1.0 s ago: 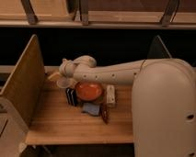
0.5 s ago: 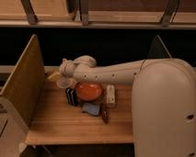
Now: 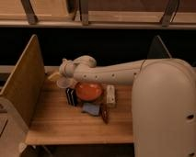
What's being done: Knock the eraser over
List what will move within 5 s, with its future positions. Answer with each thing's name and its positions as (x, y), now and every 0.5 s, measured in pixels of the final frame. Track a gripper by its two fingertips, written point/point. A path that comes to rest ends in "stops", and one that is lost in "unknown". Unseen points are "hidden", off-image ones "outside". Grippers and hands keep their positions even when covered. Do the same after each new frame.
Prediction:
robot's right gripper: (49, 78)/(61, 61) (49, 78)/(61, 61) (49, 78)/(61, 61) (51, 79)/(63, 63) (71, 82)/(80, 64) (80, 81)/(89, 62) (72, 83)/(80, 65) (72, 86)/(79, 69) (70, 89)/(77, 71) (63, 90)/(71, 72) (70, 84)/(78, 66)

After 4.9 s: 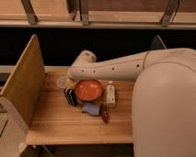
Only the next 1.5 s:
black and white eraser: (71, 97) (71, 97) (71, 100) (66, 114)
robot's right gripper: (66, 87)/(74, 69) (78, 81)/(86, 64) (66, 87)/(74, 69) (60, 93)/(67, 74)

